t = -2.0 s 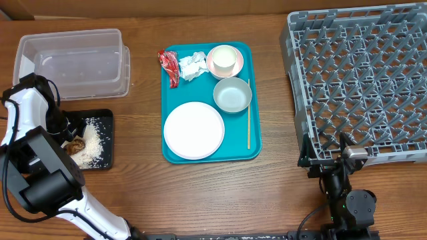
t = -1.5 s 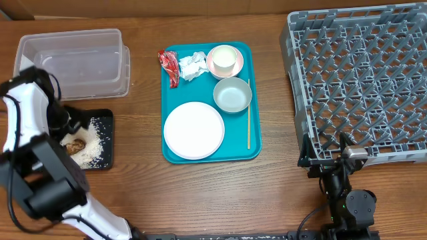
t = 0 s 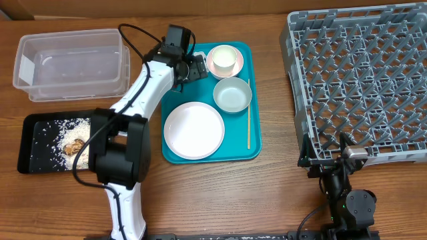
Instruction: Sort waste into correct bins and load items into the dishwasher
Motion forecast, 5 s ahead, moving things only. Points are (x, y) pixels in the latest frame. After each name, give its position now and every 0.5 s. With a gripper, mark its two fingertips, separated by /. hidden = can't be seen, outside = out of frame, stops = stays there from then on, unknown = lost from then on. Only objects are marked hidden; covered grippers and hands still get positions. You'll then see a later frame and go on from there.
crumpled white napkin: (193, 66) (193, 66) (194, 65) (192, 57) (186, 36) hidden (85, 79) stops
robot's left gripper: (175, 78)/(201, 70) (180, 74)/(197, 69) (186, 73)/(192, 71) (192, 73)/(192, 73) (180, 46)/(180, 46) (124, 48)/(124, 48) (71, 68)/(88, 54) (92, 76)/(117, 58) (152, 53)/(173, 44) (164, 68)/(188, 56) (167, 83)/(187, 71)

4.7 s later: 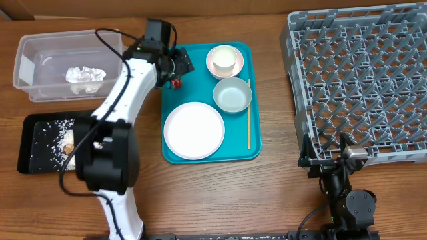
robot's left gripper: (167, 77)/(189, 65) (166, 85)/(185, 73) (168, 82)/(184, 72) (167, 80)/(181, 71) (168, 80)/(182, 71) (168, 80)/(182, 71) (167, 80)/(181, 71) (167, 81)/(182, 72) (173, 79)/(177, 76) (173, 73)/(174, 73) (126, 57)/(126, 57)

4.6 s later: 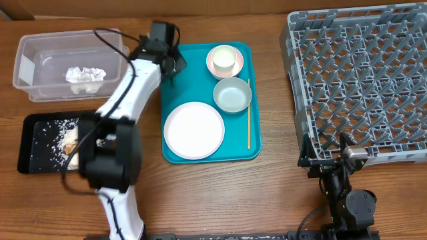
robot's left gripper: (171, 64)/(171, 64) (113, 61)/(113, 61) (83, 82)/(103, 58) (67, 72)/(89, 43) (62, 89)/(83, 61) (86, 147)/(110, 117) (74, 180)/(104, 144) (74, 179)/(104, 143) (76, 174)/(106, 139) (79, 169)/(109, 136) (81, 166)/(111, 134)
robot's right gripper: (305, 135)/(339, 133) (305, 135)/(339, 133) (305, 135)/(339, 133) (305, 135)/(339, 133) (305, 135)/(339, 133) (305, 135)/(339, 133) (305, 135)/(339, 133) (305, 135)/(339, 133) (301, 136)/(334, 132) (274, 179)/(277, 156) (297, 189)/(298, 156)

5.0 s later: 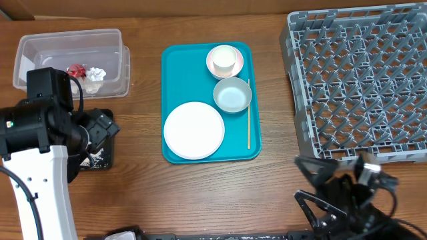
robot's right gripper: (297, 189)/(298, 156) (301, 142)/(332, 135) (270, 136)/(301, 128) (222, 146)/(254, 134) (197, 133)/(226, 121) (191, 109)/(219, 98) (193, 97)/(219, 89) (207, 92)/(231, 87) (208, 94)/(228, 91) (212, 97)/(225, 95) (209, 100)/(217, 99)

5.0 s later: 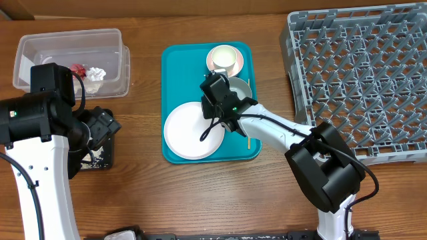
grey bowl: (232, 95) (231, 95) hidden (299, 43) (342, 36) (386, 28) (384, 33) (377, 37) (384, 49) (388, 60) (388, 64)
robot's right gripper: (209, 100)/(217, 99) (214, 98)/(214, 98) (214, 87)/(214, 87) (306, 29)/(306, 29) (404, 17)/(404, 17) (397, 20)/(396, 20) (395, 23)/(395, 23) (390, 25)/(389, 25) (415, 31)/(411, 38) outside outside

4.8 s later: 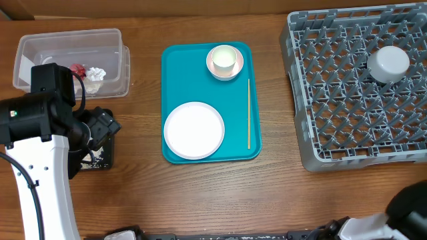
robot's right gripper: outside (351, 9)/(370, 27) (238, 43)/(271, 42) (214, 51)/(238, 45) (202, 63)/(226, 54) (200, 71)/(225, 60) (212, 74)/(245, 68) (210, 115)/(241, 110) (204, 123)/(227, 121) (209, 128)/(231, 129) (216, 130)/(226, 131)

